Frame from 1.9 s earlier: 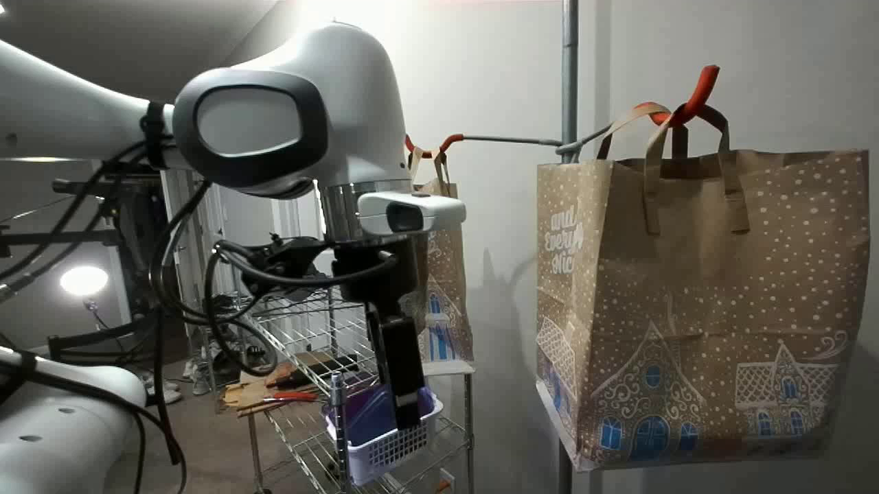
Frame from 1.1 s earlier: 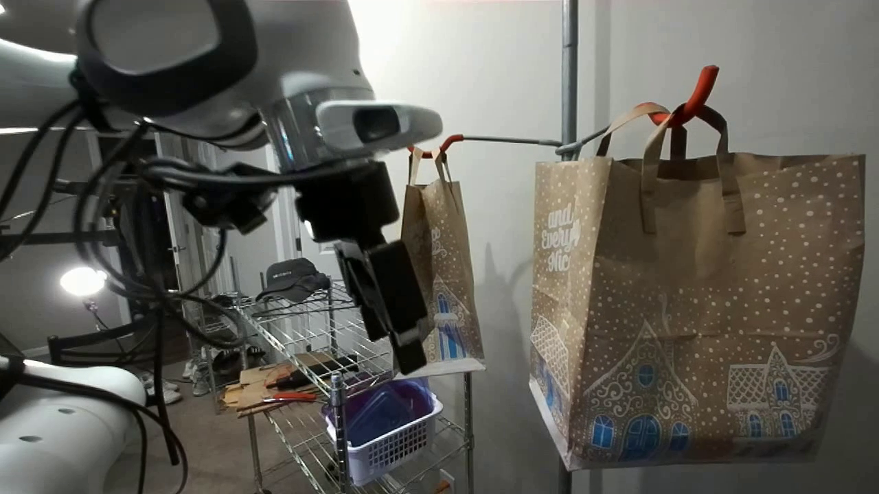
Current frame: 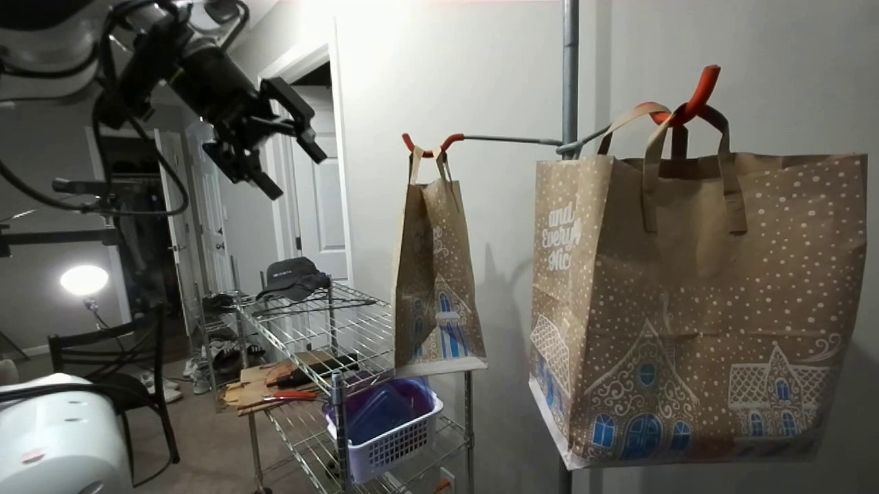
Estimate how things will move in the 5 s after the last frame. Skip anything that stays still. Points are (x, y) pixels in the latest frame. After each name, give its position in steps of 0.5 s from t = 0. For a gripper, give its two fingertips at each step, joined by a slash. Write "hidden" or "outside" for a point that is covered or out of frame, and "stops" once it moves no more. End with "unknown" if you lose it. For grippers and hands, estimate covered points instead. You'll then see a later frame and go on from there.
gripper: (321, 163)/(281, 196) (321, 144)/(281, 178) (326, 143)/(285, 177) (350, 137)/(310, 168) (401, 112)/(362, 143) (420, 115)/(379, 139) (434, 117)/(392, 139) (436, 136)/(394, 153) (441, 150)/(400, 165) (444, 139)/(405, 157) (447, 147)/(408, 165)

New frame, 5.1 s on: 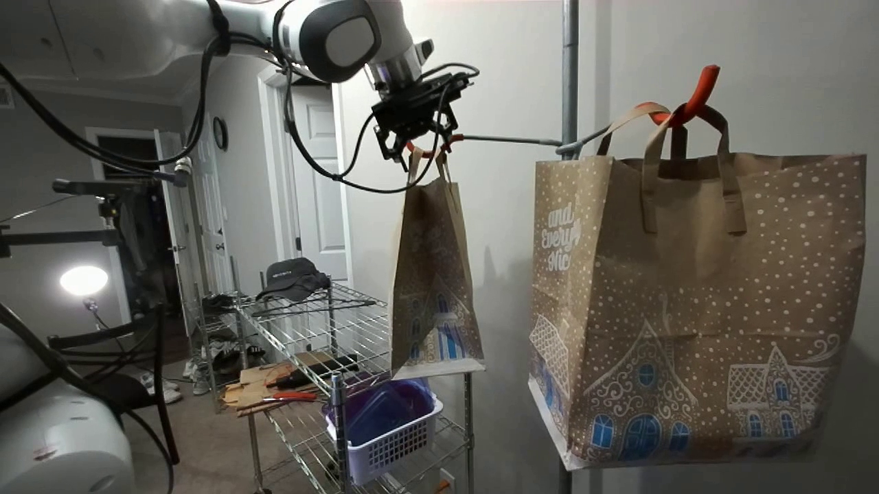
brown paper bag with storefront print: (434, 273) (428, 273) (441, 268) (449, 256) (422, 226) (401, 220) (401, 223) (389, 227) (375, 243) (366, 244) (347, 244)
gripper: (447, 153)/(407, 170) (439, 176)/(409, 188) (430, 171)/(418, 177) (421, 163)/(419, 165) (404, 135)/(401, 137) (385, 130)/(382, 131) (379, 136)/(377, 138) (377, 135)/(375, 136) (363, 157)/(360, 158) (352, 159)/(349, 160) (340, 162)/(338, 163)

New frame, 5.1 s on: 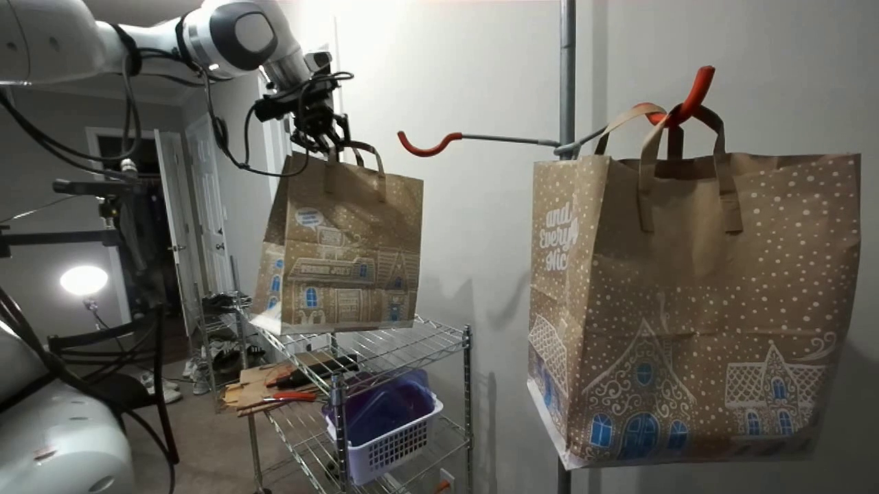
brown paper bag with storefront print: (343, 244) (348, 243) (332, 247) (326, 250) (326, 254) (329, 265) (330, 270) stops
gripper: (340, 163)/(338, 164) (330, 168)/(328, 170) (323, 175)/(321, 176) (317, 180)/(316, 180) (313, 186)/(311, 186) (317, 198)/(315, 199) (318, 202)/(316, 202) (323, 200)/(309, 205) (314, 194)/(286, 204) (304, 168)/(275, 181) (332, 127)/(301, 149)

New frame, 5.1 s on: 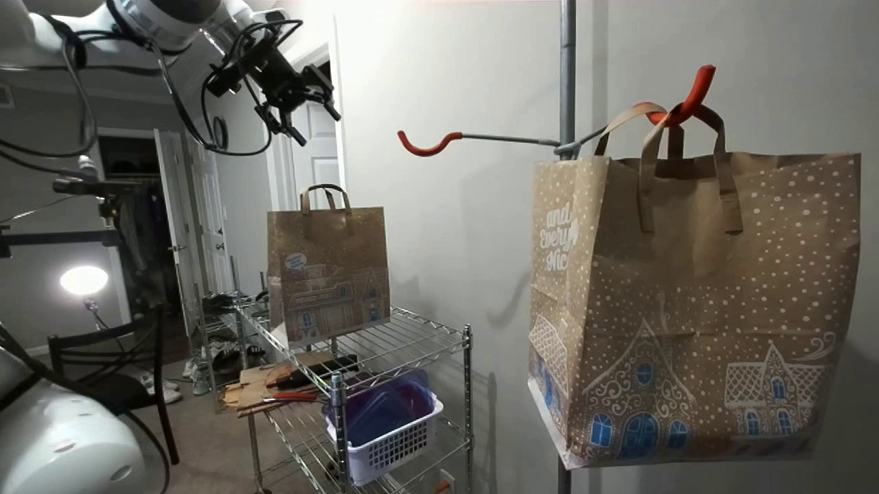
gripper: (339, 120)/(307, 143) (397, 82)/(360, 118) (478, 70)/(430, 114) (563, 65)/(507, 112) (587, 84)/(535, 116) (568, 106)/(535, 122) (573, 91)/(545, 111) (573, 91)/(545, 111) (602, 112)/(577, 125) (634, 100)/(613, 112) (635, 84)/(618, 102)

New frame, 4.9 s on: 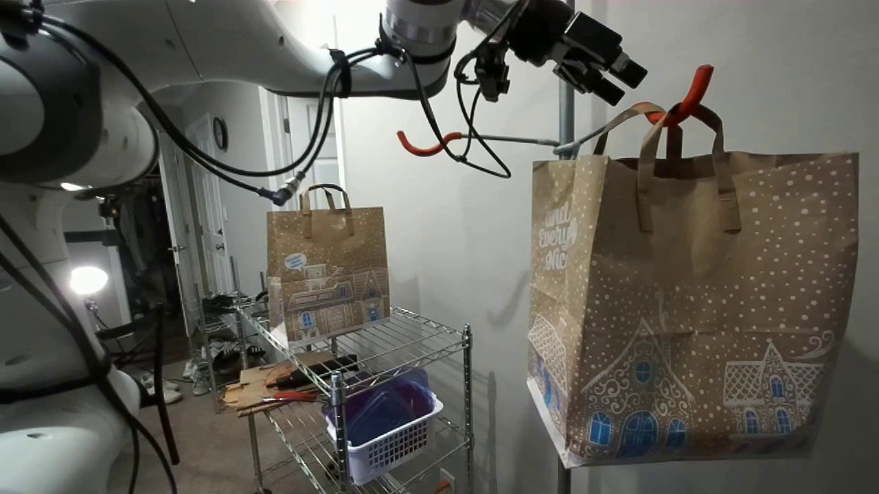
brown paper bag with snowy gingerbread house print: (685, 301) (685, 301) (685, 301) (686, 303) (688, 306) (690, 308) (697, 311) (707, 314) (720, 315) (739, 310) (757, 294)
gripper: (640, 80)/(621, 98) (630, 101)/(616, 118) (647, 122)/(632, 139) (662, 92)/(649, 119) (672, 99)/(657, 127) (693, 108)/(676, 141) (716, 94)/(696, 137) (745, 90)/(705, 144) (769, 72)/(718, 138) (785, 38)/(742, 120) (789, 47)/(768, 92)

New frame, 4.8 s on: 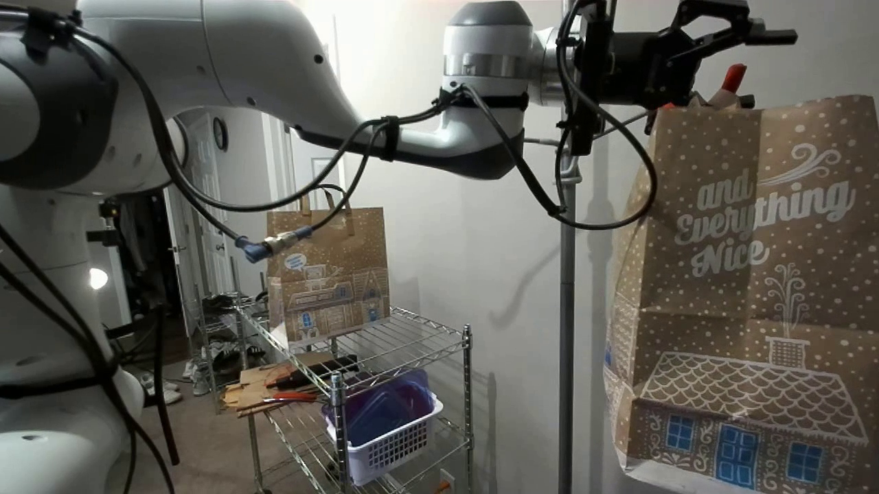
brown paper bag with snowy gingerbread house print: (753, 303) (764, 279) (773, 254) (760, 237) (752, 209) (780, 156) (810, 134) (777, 167) (705, 250) (639, 309) (604, 309)
gripper: (792, 38)/(762, 100) (785, 51)/(777, 68) (778, 25)/(776, 32) (776, 6)/(773, 12) outside outside outside outside outside (662, 25)/(661, 31) (590, 77)/(591, 83)

